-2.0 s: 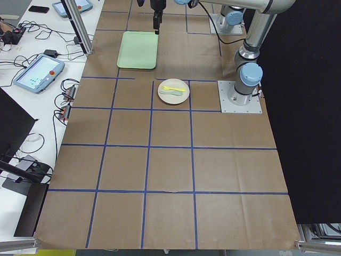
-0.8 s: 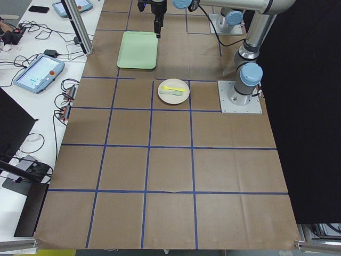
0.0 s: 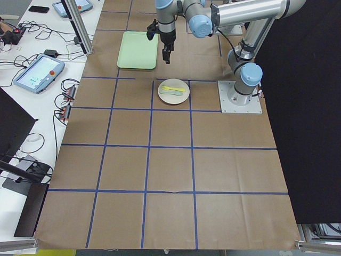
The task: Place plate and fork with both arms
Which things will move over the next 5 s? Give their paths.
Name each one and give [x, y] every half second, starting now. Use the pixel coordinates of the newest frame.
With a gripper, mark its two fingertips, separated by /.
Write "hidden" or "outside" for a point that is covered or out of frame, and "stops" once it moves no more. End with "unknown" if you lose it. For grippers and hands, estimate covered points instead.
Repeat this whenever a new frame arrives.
round cream plate: [174, 91] [174, 91] [174, 91] [174, 91] [174, 91] [174, 91] [174, 92] [174, 92] [167, 83] [160, 74] [148, 62]
yellow fork: [173, 89] [173, 89] [173, 89] [173, 89] [173, 89] [173, 89] [173, 89] [173, 89] [167, 80] [160, 71] hidden
robot's left gripper: [168, 63]/[172, 51] [175, 89]/[177, 76] [171, 100]/[174, 87] [170, 107]/[172, 94] [170, 106]/[171, 96] [170, 105]/[171, 97] [170, 107]/[171, 99] [171, 105]/[171, 102] [169, 103]/[169, 102] [160, 88]/[160, 87] [146, 65]/[146, 64]

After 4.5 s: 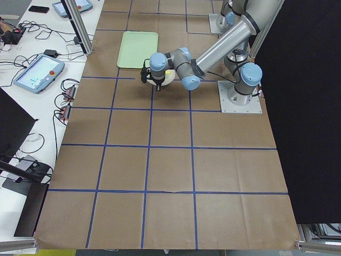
round cream plate: [160, 74] [148, 62] [136, 50] [133, 48] stops
yellow fork: [160, 71] hidden hidden hidden hidden [132, 47] stops
robot's left gripper: [159, 87]/[160, 87] [146, 65]/[146, 64] [135, 61]/[135, 60] [131, 59]/[131, 59] [133, 60]/[133, 57] [138, 58]/[138, 48] [157, 43]/[156, 32] [175, 36]/[174, 26] [179, 41]/[178, 32] [179, 43]/[178, 34] [177, 46]/[177, 36]
robot's right gripper: outside outside outside outside outside outside outside outside outside [142, 11]/[143, 3] [135, 30]/[136, 22]

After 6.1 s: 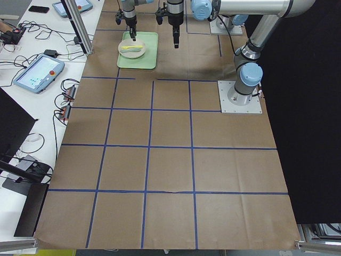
yellow fork: [132, 47] [132, 47] [132, 47] [132, 47] [132, 47] [132, 46] [132, 46] [132, 42] [133, 37] [134, 33] [135, 34]
robot's right gripper: [134, 42]/[134, 37] [134, 44]/[135, 39] [133, 46]/[134, 42] [133, 49]/[134, 45] [133, 50]/[134, 46] [133, 50]/[134, 47] [133, 49]/[133, 47] [132, 47]/[133, 45] [134, 42]/[135, 41] [136, 34]/[136, 32] [137, 35]/[137, 34]

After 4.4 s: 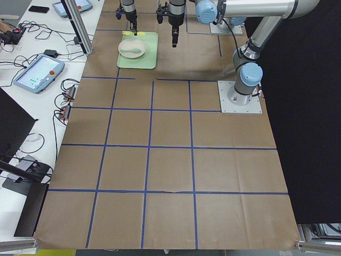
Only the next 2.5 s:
robot's right gripper: [135, 36]/[136, 35] [137, 33]/[138, 32] [136, 38]/[136, 36] [135, 36]/[136, 30] [141, 18]/[141, 11] outside

